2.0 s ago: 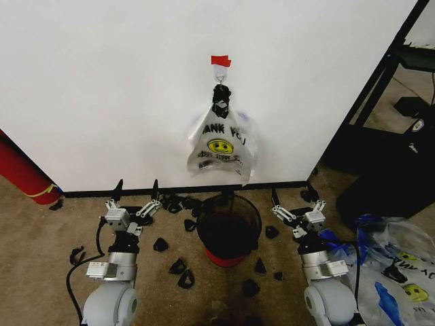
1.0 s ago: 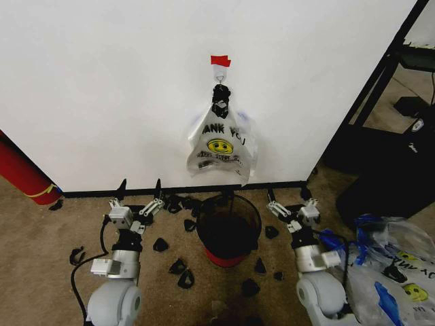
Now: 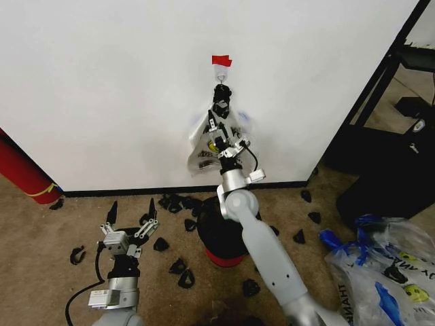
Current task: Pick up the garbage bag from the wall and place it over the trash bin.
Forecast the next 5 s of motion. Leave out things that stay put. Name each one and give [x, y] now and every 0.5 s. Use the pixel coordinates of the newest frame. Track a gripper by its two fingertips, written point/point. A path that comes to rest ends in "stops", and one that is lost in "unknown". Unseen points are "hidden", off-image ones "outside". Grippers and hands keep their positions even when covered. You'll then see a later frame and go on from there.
clear plastic bag with blue handles: [222, 141] [222, 141] [222, 141] [222, 141] [222, 141] [222, 142] [223, 143] [226, 146] [228, 153] stops
robot's left gripper: [117, 202]/[151, 199] [112, 201]/[146, 198] [113, 200]/[146, 196] [113, 201]/[146, 196] [110, 204]/[143, 199] [110, 205]/[143, 200] [105, 200]/[139, 194] [106, 199]/[141, 194] [122, 195]/[155, 194] [133, 191]/[163, 193] [159, 169]/[186, 176]
robot's right gripper: [220, 122]/[211, 113] [218, 122]/[208, 113] [224, 119]/[214, 110] [224, 116]/[214, 108] [224, 108]/[221, 105] [220, 110]/[220, 110] [217, 143]/[217, 143] [241, 189]/[241, 189] [250, 218]/[250, 218] [259, 220]/[259, 220] [239, 187]/[238, 187]

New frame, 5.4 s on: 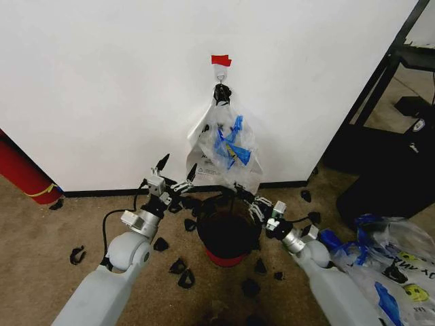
clear plastic bag with blue handles: [229, 149] [228, 149] [228, 149] [228, 149] [228, 149] [233, 148] [236, 149] stops
robot's left gripper: [170, 156]/[195, 164] [162, 164]/[187, 171] [154, 168]/[180, 176] [150, 171]/[177, 178] [149, 172]/[175, 178] [151, 173]/[178, 179] [172, 156]/[200, 170] [217, 144]/[236, 168] [226, 138]/[234, 164] [213, 131]/[219, 154] [191, 124]/[207, 143]
robot's right gripper: [240, 191]/[239, 192] [262, 208]/[255, 220] [268, 157]/[247, 176] [238, 140]/[228, 166] [234, 147]/[232, 160] [249, 148]/[249, 148] [254, 165]/[254, 165] [256, 152]/[256, 152] [251, 154]/[251, 154] [249, 151]/[249, 151] [249, 155]/[249, 155]

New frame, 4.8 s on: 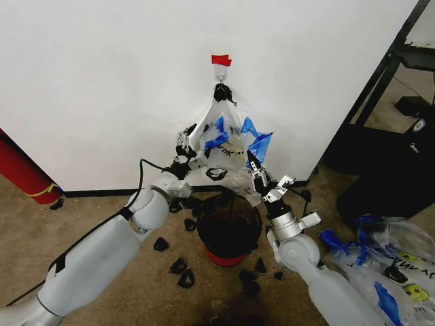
clear plastic bag with blue handles: [236, 151] [235, 152] [234, 152] [232, 152] [233, 151] [234, 151] [234, 149] [233, 151] [228, 151] stops
robot's left gripper: [194, 125]/[209, 147] [203, 131]/[212, 147] [203, 136]/[208, 158] [197, 144]/[202, 158] [197, 155]/[198, 157] [198, 150]/[198, 150] [202, 147]/[206, 149] [188, 148]/[208, 158] [184, 141]/[207, 157] [183, 140]/[198, 148] [193, 143]/[194, 143]

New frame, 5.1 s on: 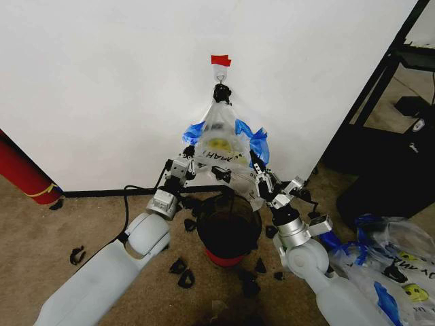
clear plastic bag with blue handles: [227, 153] [224, 157] [222, 161] [218, 175] [215, 194] [226, 203] [223, 199] [220, 199] [223, 204] [227, 211] [227, 221]
robot's left gripper: [192, 144]/[192, 144] [185, 153]/[185, 153] [176, 166]/[176, 166] [157, 160]/[157, 160] [147, 158]/[147, 158] [162, 168]/[162, 168] [168, 168]/[168, 168] [170, 172]/[170, 172] [182, 198]/[182, 198] [190, 219]/[190, 219] [193, 238]/[193, 238]
robot's right gripper: [253, 154]/[253, 154] [256, 165]/[256, 165] [254, 193]/[254, 193] [259, 206]/[259, 206] [262, 199]/[262, 199] [283, 180]/[283, 180] [259, 182]/[259, 182] [252, 192]/[251, 192] [261, 217]/[261, 217] [268, 224]/[268, 224] [263, 246]/[263, 246]

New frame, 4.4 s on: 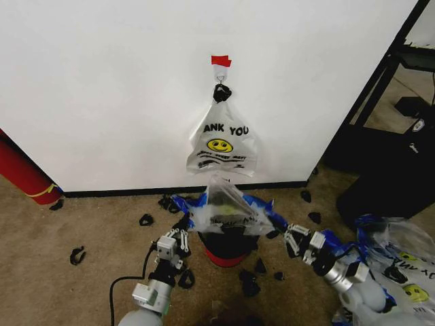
clear plastic bag with blue handles: [226, 209] [227, 219] [228, 229] [228, 233] [228, 233] [227, 233] [227, 234] [229, 233] [230, 238] stops
robot's left gripper: [188, 216]/[189, 216] [193, 237]/[194, 237] [187, 242]/[187, 242] [187, 246]/[187, 246] [186, 248]/[186, 249] [186, 252]/[186, 252] [183, 246]/[189, 250] [167, 245]/[184, 263] [167, 225]/[191, 248] [171, 227]/[194, 250] [172, 227]/[196, 249]
robot's right gripper: [270, 221]/[270, 221] [263, 242]/[263, 242] [269, 249]/[269, 249] [268, 250]/[268, 250] [271, 231]/[271, 231] [266, 227]/[266, 227] [274, 230]/[269, 230] [310, 234]/[286, 233] [321, 249]/[292, 251] [280, 234]/[262, 252] [291, 238]/[286, 266]

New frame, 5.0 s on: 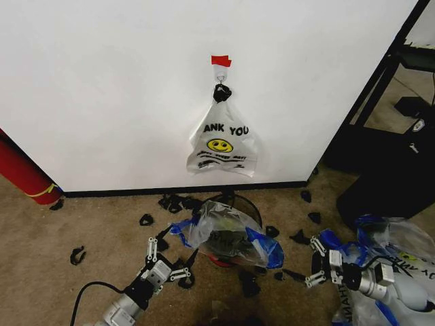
clear plastic bag with blue handles: [228, 237] [228, 237] [228, 237] [228, 237] [228, 237] [230, 234] [231, 231] [233, 226] [239, 231] [247, 249] [249, 257]
black mesh trash bin with red base: [228, 230] [228, 230] [228, 230] [228, 230] [228, 230] [226, 226] [224, 222] [221, 225] [223, 238] [231, 248] [234, 249]
robot's left gripper: [172, 227]/[196, 249] [165, 186]/[192, 204] [217, 169]/[231, 192] [234, 176]/[240, 198] [238, 186]/[240, 206] [235, 197]/[236, 205] [221, 193]/[222, 194] [197, 194]/[197, 194] [195, 227]/[196, 226] [205, 234]/[208, 233] [194, 203]/[211, 205]
robot's right gripper: [291, 238]/[286, 266] [309, 162]/[286, 182] [386, 138]/[338, 140] [411, 150]/[360, 146] [407, 153]/[357, 148] [403, 152]/[353, 148] [397, 152]/[348, 149] [384, 152]/[338, 150] [376, 157]/[329, 157] [362, 164]/[318, 167] [352, 168]/[311, 172]

